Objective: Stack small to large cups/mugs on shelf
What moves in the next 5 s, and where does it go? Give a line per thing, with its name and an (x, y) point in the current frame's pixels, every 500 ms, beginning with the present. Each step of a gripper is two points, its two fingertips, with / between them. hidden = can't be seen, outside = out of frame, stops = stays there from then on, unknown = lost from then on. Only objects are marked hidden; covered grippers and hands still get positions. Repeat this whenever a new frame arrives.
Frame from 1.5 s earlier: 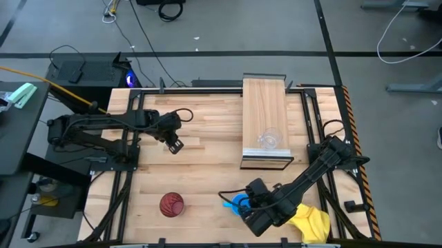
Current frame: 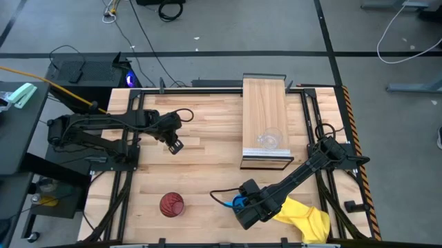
blue plastic mug: (240, 205) (238, 194) (236, 184) (234, 174) (246, 100) (258, 89) (267, 103) (271, 110) (269, 112) stops
robot's right gripper: (249, 204)/(253, 201) (251, 203)/(251, 203) (254, 197)/(254, 197) (249, 166)/(249, 165) (262, 98)/(262, 98) (271, 86)/(271, 86) (283, 96)/(283, 96) (283, 107)/(283, 107) (280, 106)/(280, 106) (280, 107)/(280, 107) (281, 110)/(282, 110)

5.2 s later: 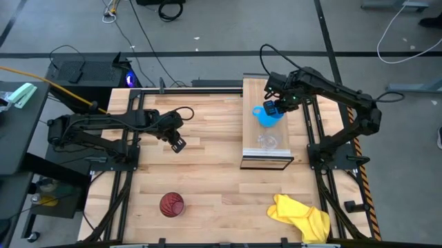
robot's left gripper: (180, 138)/(181, 138) (181, 138)/(181, 138) (181, 138)/(181, 138) (176, 139)/(176, 140) (175, 139)/(176, 140) (177, 139)/(177, 139) (177, 139)/(178, 139) (177, 139)/(177, 139) (163, 145)/(163, 145) (148, 160)/(148, 160) (148, 196)/(148, 196)
robot's right gripper: (280, 111)/(283, 110) (282, 109)/(287, 108) (285, 106)/(290, 105) (290, 114)/(294, 114) (295, 111)/(296, 111) (290, 114)/(290, 114) (284, 113)/(284, 113) (288, 112)/(288, 112) (284, 125)/(285, 125) (274, 172)/(274, 171) (300, 214)/(300, 214)

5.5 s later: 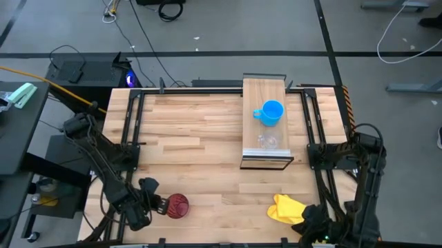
tall red textured cup: (177, 206) (178, 206) (178, 206) (178, 206) (181, 205) (186, 205) (188, 206) (194, 207) (202, 210) (205, 211) (207, 210)
robot's left gripper: (162, 203)/(162, 203) (170, 203)/(171, 203) (168, 199)/(169, 199) (155, 210)/(156, 211) (169, 206)/(170, 208) (173, 204)/(174, 205) (175, 203)/(176, 204) (186, 203)/(187, 205) (196, 204)/(197, 205) (186, 218)/(187, 219) (197, 217)/(198, 218)
robot's right gripper: (292, 227)/(293, 227) (289, 227)/(289, 227) (286, 226)/(286, 226) (284, 228)/(284, 228) (267, 219)/(267, 219) (257, 211)/(257, 211) (222, 195)/(223, 194) (220, 196)/(222, 194) (236, 207)/(238, 204) (260, 220)/(262, 218) (254, 221)/(256, 219)

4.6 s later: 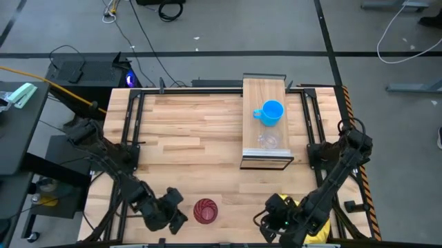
tall red textured cup: (205, 211) (208, 210) (217, 206) (219, 205) (219, 205) (220, 206) (223, 206) (231, 205) (239, 207) (243, 207) (248, 205)
robot's left gripper: (188, 218)/(188, 219) (199, 216)/(200, 218) (206, 210)/(207, 213) (204, 211)/(205, 215) (208, 205)/(208, 209) (208, 205)/(208, 212) (214, 203)/(213, 212) (222, 204)/(221, 212) (230, 208)/(229, 216) (231, 205)/(231, 213) (235, 200)/(236, 208)
robot's right gripper: (262, 220)/(264, 218) (254, 221)/(256, 219) (253, 219)/(255, 217) (252, 218)/(254, 216) (253, 214)/(255, 212) (251, 216)/(253, 214) (251, 215)/(253, 214) (248, 211)/(250, 209) (252, 214)/(254, 212) (271, 214)/(272, 213) (267, 193)/(269, 192)

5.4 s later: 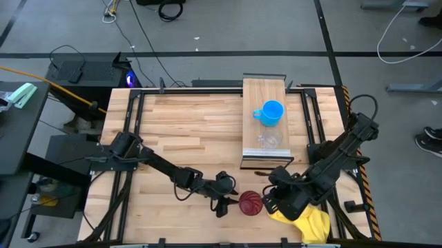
tall red textured cup: (251, 203) (251, 202) (252, 202) (253, 202) (254, 201) (256, 197) (258, 194) (249, 161) (248, 101) (265, 64) (270, 65)
robot's left gripper: (238, 195)/(239, 203) (240, 192)/(240, 199) (240, 192)/(240, 199) (240, 192)/(240, 199) (240, 192)/(240, 199) (238, 194)/(239, 201) (225, 203)/(227, 210) (226, 202)/(228, 209) (227, 198)/(229, 205) (228, 191)/(231, 197) (231, 182)/(234, 187)
robot's right gripper: (269, 196)/(271, 195) (263, 197)/(265, 195) (261, 198)/(263, 197) (260, 198)/(262, 196) (260, 199)/(262, 197) (261, 198)/(261, 198) (270, 190)/(271, 190) (257, 158)/(257, 158) (254, 91)/(254, 91) (279, 57)/(279, 57) (279, 62)/(280, 62)

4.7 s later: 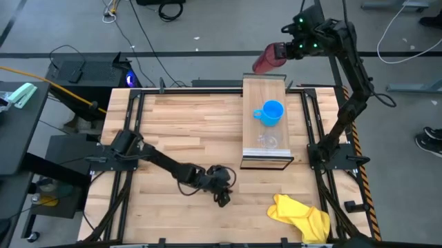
tall red textured cup: (270, 59) (269, 69) (276, 76) (277, 81) (276, 83) (274, 85) stops
robot's left gripper: (230, 186)/(233, 192) (231, 182)/(234, 187) (231, 181)/(234, 187) (231, 181)/(234, 187) (231, 180)/(234, 186) (231, 179)/(234, 185) (231, 179)/(234, 185) (231, 179)/(234, 185) (231, 179)/(234, 185) (231, 180)/(234, 185) (242, 182)/(244, 187)
robot's right gripper: (282, 55)/(282, 55) (280, 64)/(280, 64) (291, 73)/(291, 73) (286, 76)/(287, 76) (285, 77)/(285, 77) (282, 79)/(283, 78) (280, 77)/(282, 77) (278, 76)/(282, 75) (286, 64)/(290, 63) (315, 81)/(317, 80) (297, 98)/(298, 97)

